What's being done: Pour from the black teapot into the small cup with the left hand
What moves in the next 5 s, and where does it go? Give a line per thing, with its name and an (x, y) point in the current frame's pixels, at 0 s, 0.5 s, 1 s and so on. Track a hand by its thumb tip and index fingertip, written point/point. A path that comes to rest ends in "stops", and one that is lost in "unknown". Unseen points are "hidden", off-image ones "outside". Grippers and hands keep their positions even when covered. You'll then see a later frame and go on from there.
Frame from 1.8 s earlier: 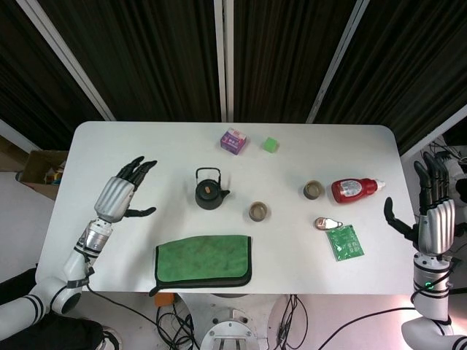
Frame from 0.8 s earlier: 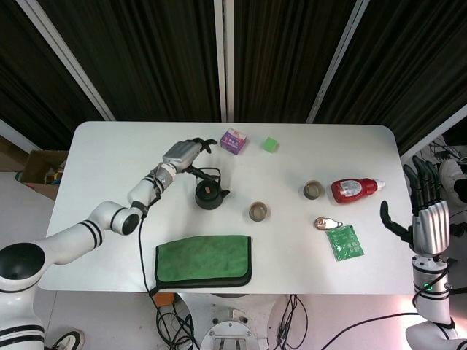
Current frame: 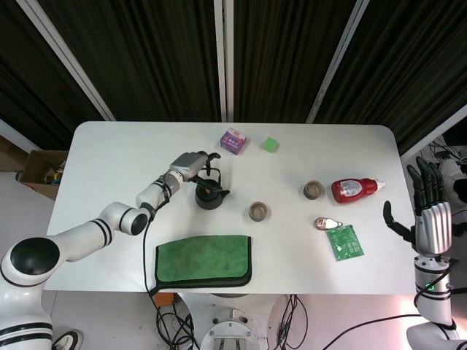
left robot hand: (222, 189)/(220, 157) (222, 192)/(223, 159) (218, 196)/(223, 163) (215, 197)/(219, 167) (217, 195)/(211, 176) (223, 194)/(216, 179) (224, 195)/(216, 181) (222, 196)/(214, 183) (222, 197)/(212, 184) stops

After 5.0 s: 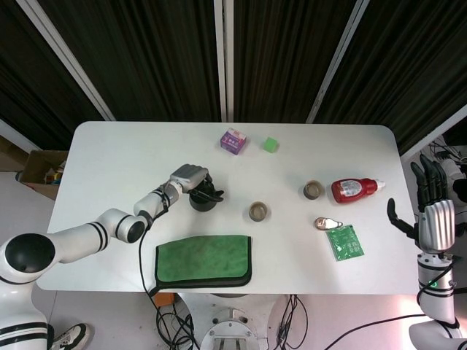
black teapot: (204, 194) (204, 196) (203, 198) (202, 199) (202, 197) (202, 193) (201, 185) (197, 178) (199, 180) (203, 182) (198, 174)
left robot hand: (223, 200)/(211, 187) (224, 201)/(212, 189) (223, 202)/(211, 189) (221, 204)/(209, 190) (220, 202)/(208, 188) (220, 197)/(208, 182) (220, 188)/(206, 173) (216, 181)/(204, 168) (217, 183)/(203, 168) (216, 182)/(205, 166) (215, 179)/(204, 166)
right robot hand: (391, 198)/(412, 163) (391, 198)/(411, 162) (389, 197)/(410, 161) (388, 196)/(408, 160) (387, 196)/(408, 160) (387, 197)/(406, 161) (385, 198)/(404, 161) (385, 198)/(403, 162) (382, 198)/(400, 163) (379, 201)/(398, 163) (379, 201)/(398, 164)

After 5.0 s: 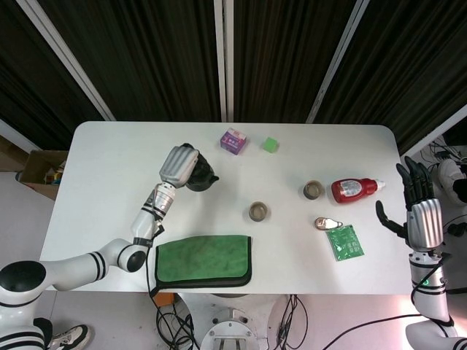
black teapot: (198, 174) (198, 174) (203, 178) (218, 186) (231, 192) (238, 194) stops
left robot hand: (215, 179)/(204, 166) (215, 179)/(204, 166) (220, 183)/(210, 170) (234, 192)/(226, 178) (248, 199)/(243, 186) (255, 201)/(252, 190) (257, 202)/(254, 192) (257, 203)/(254, 193) (257, 204)/(254, 195) (256, 206)/(255, 197) (255, 207)/(255, 198)

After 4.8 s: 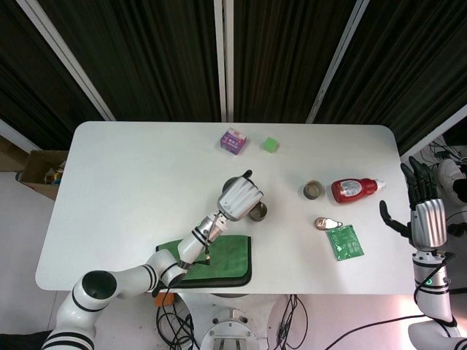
black teapot: (239, 193) (239, 193) (239, 193) (238, 192) (238, 192) (238, 193) (238, 194) (238, 193) (225, 186) (199, 186) (189, 188)
left robot hand: (255, 207)/(255, 198) (255, 207)/(255, 198) (255, 207)/(255, 198) (254, 208)/(255, 199) (254, 208)/(255, 200) (254, 208)/(255, 199) (254, 206)/(255, 197) (255, 201)/(250, 191) (240, 190)/(230, 177) (213, 189)/(201, 176) (203, 191)/(191, 179)
right robot hand: (382, 201)/(402, 164) (382, 201)/(402, 164) (382, 201)/(402, 164) (382, 201)/(401, 164) (381, 201)/(401, 163) (381, 201)/(400, 164) (380, 201)/(399, 165) (380, 201)/(398, 165) (378, 201)/(395, 164) (372, 202)/(387, 165) (372, 202)/(387, 165)

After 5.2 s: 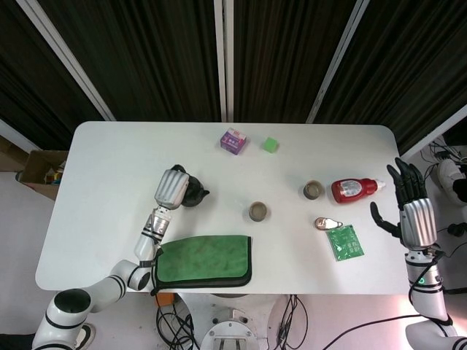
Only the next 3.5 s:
left robot hand: (204, 192)/(191, 181) (205, 195)/(193, 184) (205, 195)/(193, 184) (207, 197)/(194, 184) (211, 200)/(196, 185) (214, 199)/(198, 184) (214, 199)/(198, 181) (212, 197)/(200, 165)

